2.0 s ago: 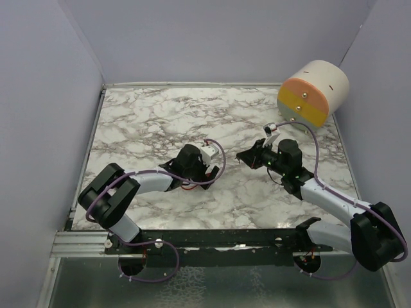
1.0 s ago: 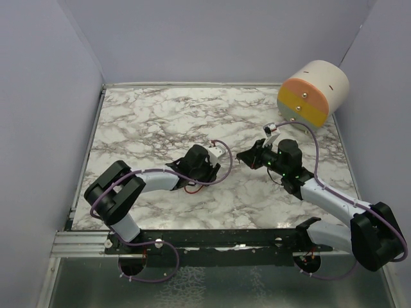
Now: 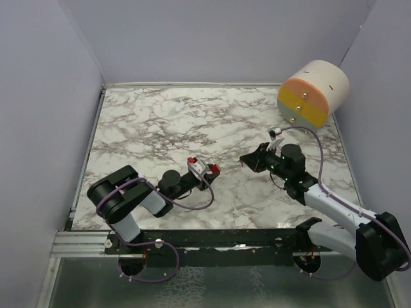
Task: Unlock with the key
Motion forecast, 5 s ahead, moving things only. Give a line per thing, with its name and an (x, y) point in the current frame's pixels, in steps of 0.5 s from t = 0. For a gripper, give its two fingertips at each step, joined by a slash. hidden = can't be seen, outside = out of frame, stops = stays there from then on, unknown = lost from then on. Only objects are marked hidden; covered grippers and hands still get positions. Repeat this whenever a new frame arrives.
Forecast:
red cable padlock: (211, 171) (219, 171) (221, 169) (223, 168) (224, 168) (226, 168) (227, 168) (227, 167) (228, 165) (229, 162) (229, 162)
robot's left gripper: (215, 166)/(220, 172) (223, 167)/(227, 174) (226, 164)/(230, 171) (228, 163)/(231, 171) (230, 163)/(233, 171) (232, 163)/(235, 171) (232, 163)/(235, 170) (231, 161)/(235, 168) (231, 158)/(236, 165) (232, 156)/(236, 163) (233, 156)/(238, 162)

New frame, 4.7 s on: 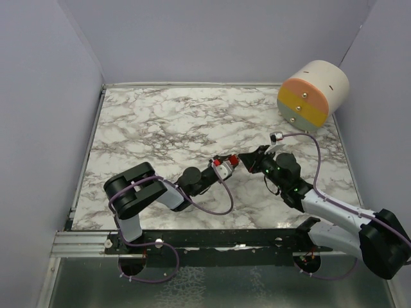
red cable padlock: (230, 161) (228, 162) (227, 162) (228, 162) (226, 165) (226, 168) (226, 168) (227, 169) (227, 168) stops
small silver key: (240, 157) (237, 158) (236, 158) stops
robot's left gripper: (234, 156)/(238, 162) (232, 156)/(236, 163) (232, 156)/(237, 163) (232, 157)/(237, 163) (231, 160)/(236, 167) (230, 162)/(234, 169) (231, 164)/(236, 171) (231, 164)/(236, 171) (232, 161)/(237, 168) stops

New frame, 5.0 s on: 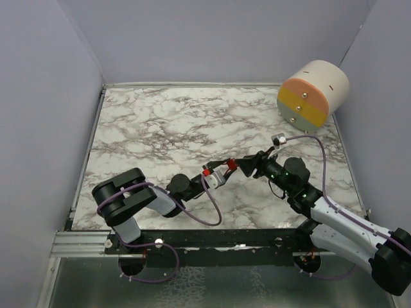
robot's right gripper: (237, 159)/(244, 156) (243, 156)/(251, 154) (243, 159)/(249, 157) (240, 164)/(244, 162) (235, 163)/(238, 161) (235, 161)/(237, 160) (235, 160)/(236, 159) (235, 159)/(236, 159) (234, 158)/(235, 158) stops

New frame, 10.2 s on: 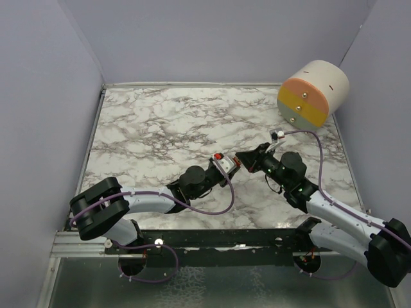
red cable padlock: (233, 163) (233, 160) hidden hidden hidden (229, 160) (229, 160) hidden (218, 158) stops
small silver key: (238, 157) (237, 153) hidden hidden hidden hidden hidden hidden hidden (228, 153) (228, 157)
robot's left gripper: (234, 159)/(239, 165) (233, 156)/(239, 162) (232, 154)/(238, 159) (232, 154)/(238, 159) (232, 155)/(238, 160) (232, 157)/(238, 161) (231, 155)/(238, 160) (222, 147)/(229, 151) (219, 147)/(225, 153) (225, 155)/(228, 162) (224, 155)/(226, 161)
robot's right gripper: (236, 153)/(237, 153) (236, 151)/(236, 151) (235, 148)/(236, 148) (236, 149)/(237, 149) (237, 151)/(238, 151) (237, 152)/(238, 153) (235, 152)/(241, 155) (243, 151)/(250, 155) (250, 152)/(259, 153) (246, 157)/(254, 152) (236, 162)/(242, 156)

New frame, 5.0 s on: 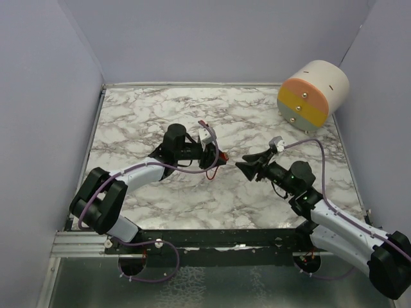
red cable padlock: (220, 160) (218, 157) (216, 153) (217, 155) (217, 156) (218, 156) (221, 158) (224, 158) (225, 157) (228, 154) (232, 150)
small silver key: (228, 157) (225, 152) (223, 146) (225, 150) (225, 151) (226, 151) (229, 151) (230, 152) (232, 150) (234, 147) (237, 142)
robot's left gripper: (224, 155)/(226, 161) (224, 151)/(225, 157) (219, 147)/(221, 153) (221, 150)/(222, 156) (221, 151)/(222, 156) (222, 151)/(223, 156) (225, 153)/(226, 158) (229, 153)/(229, 158) (229, 153)/(230, 158) (230, 148)/(233, 153) (233, 143)/(237, 148)
robot's right gripper: (236, 162)/(242, 156) (229, 156)/(234, 150) (234, 146)/(238, 141) (234, 150)/(236, 144) (232, 150)/(233, 145) (230, 150)/(231, 146) (229, 149)/(230, 145) (229, 149)/(229, 146) (229, 148)/(229, 147) (230, 144)/(230, 144) (233, 138)/(233, 137)

